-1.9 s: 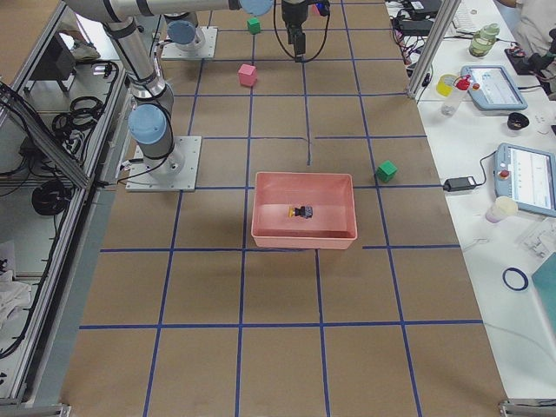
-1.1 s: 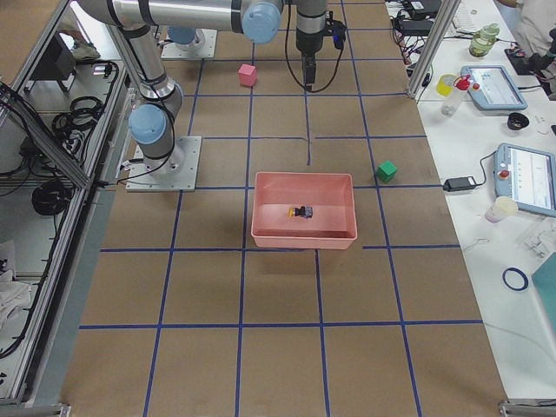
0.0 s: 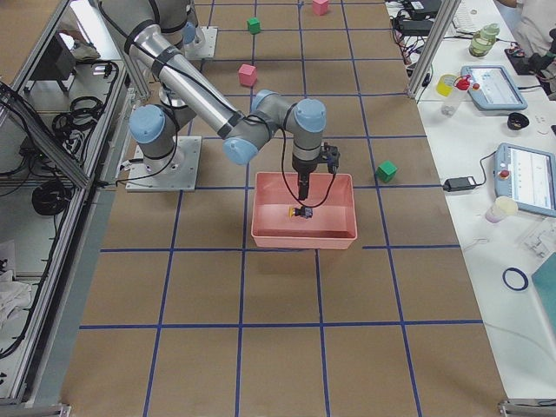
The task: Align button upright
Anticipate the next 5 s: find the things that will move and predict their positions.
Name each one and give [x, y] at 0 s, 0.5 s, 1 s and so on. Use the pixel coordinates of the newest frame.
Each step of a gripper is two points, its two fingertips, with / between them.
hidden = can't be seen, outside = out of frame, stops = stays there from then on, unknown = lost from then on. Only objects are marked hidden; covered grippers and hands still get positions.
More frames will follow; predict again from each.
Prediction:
yellow-capped black push button: [301, 212] [301, 212] [301, 212] [301, 212] [301, 212] [301, 212] [301, 212] [301, 212] [301, 212] [305, 204] [309, 182]
robot's right gripper: [302, 178]/[302, 199] [299, 186]/[298, 208] [298, 188]/[298, 210] [301, 191]/[300, 213] [306, 200]/[306, 221] [306, 200]/[306, 221] [306, 200]/[307, 221] [307, 202]/[308, 223] [307, 210]/[307, 219] [310, 208]/[311, 217] [316, 182]/[317, 192]

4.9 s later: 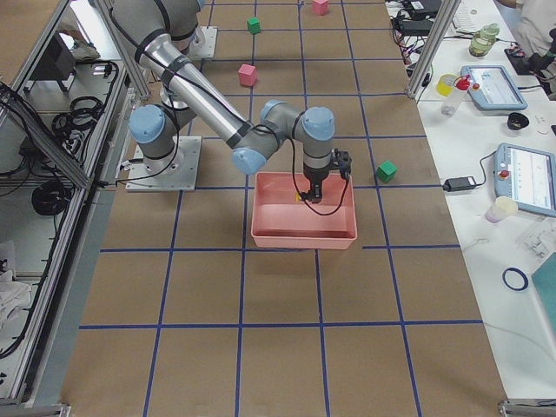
yellow-capped black push button: [308, 197] [309, 143] [307, 103] [300, 88] [299, 83] [302, 85] stops
robot's right gripper: [315, 194]/[316, 203] [319, 144]/[320, 152] [313, 94]/[314, 101] [304, 81]/[305, 87] [308, 81]/[308, 87] [308, 83]/[309, 89] [307, 85]/[307, 91] [306, 86]/[307, 92] [306, 84]/[307, 93] [309, 64]/[313, 79] [296, 52]/[300, 67]

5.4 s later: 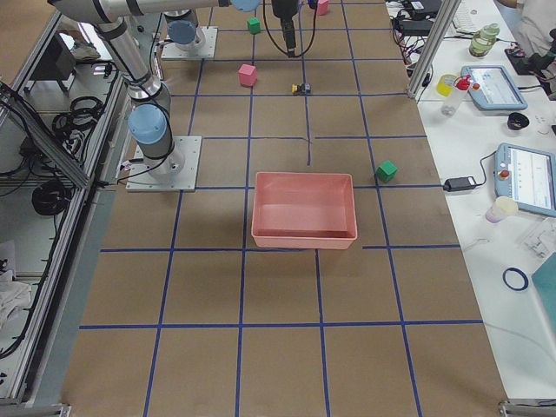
robot's left gripper: outside outside outside outside outside/[297, 3] [306, 9]/[305, 19] [301, 33]/[301, 45] [294, 50]/[295, 63] [296, 66]/[296, 79] [297, 77]/[298, 89] [300, 80]/[301, 92]
robot's right gripper: [288, 42]/[292, 57] [285, 40]/[289, 54] [289, 45]/[291, 60] [294, 38]/[296, 53] [288, 42]/[290, 55] [289, 40]/[291, 53] [289, 40]/[291, 54] [289, 40]/[291, 53] [290, 34]/[292, 49] [292, 29]/[294, 46] [296, 32]/[298, 48]

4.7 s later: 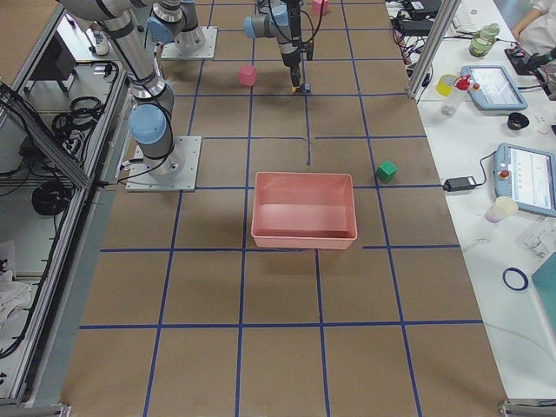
yellow-capped black push button: [301, 89] [301, 88] [301, 88] [302, 85] [304, 79] [303, 76] [296, 78] [292, 80] [291, 82] stops
robot's left gripper: [300, 79]/[300, 91] [300, 81]/[300, 92] [299, 86]/[299, 91] [299, 83]/[301, 87] [298, 81]/[302, 84] [301, 76]/[307, 77] [292, 78]/[299, 78] [290, 79]/[297, 80] [289, 81]/[296, 82] stops
robot's right gripper: [294, 30]/[296, 46] [298, 36]/[300, 52] [299, 39]/[301, 56] [297, 41]/[300, 58] stops

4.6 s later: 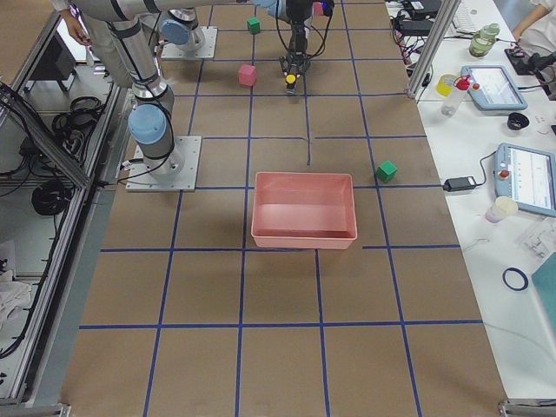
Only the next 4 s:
robot's left gripper: [288, 82]/[295, 83] [287, 83]/[294, 84] [286, 83]/[293, 85] [282, 80]/[298, 83] [284, 71]/[302, 74] [299, 40]/[316, 46] outside/[324, 4] outside outside

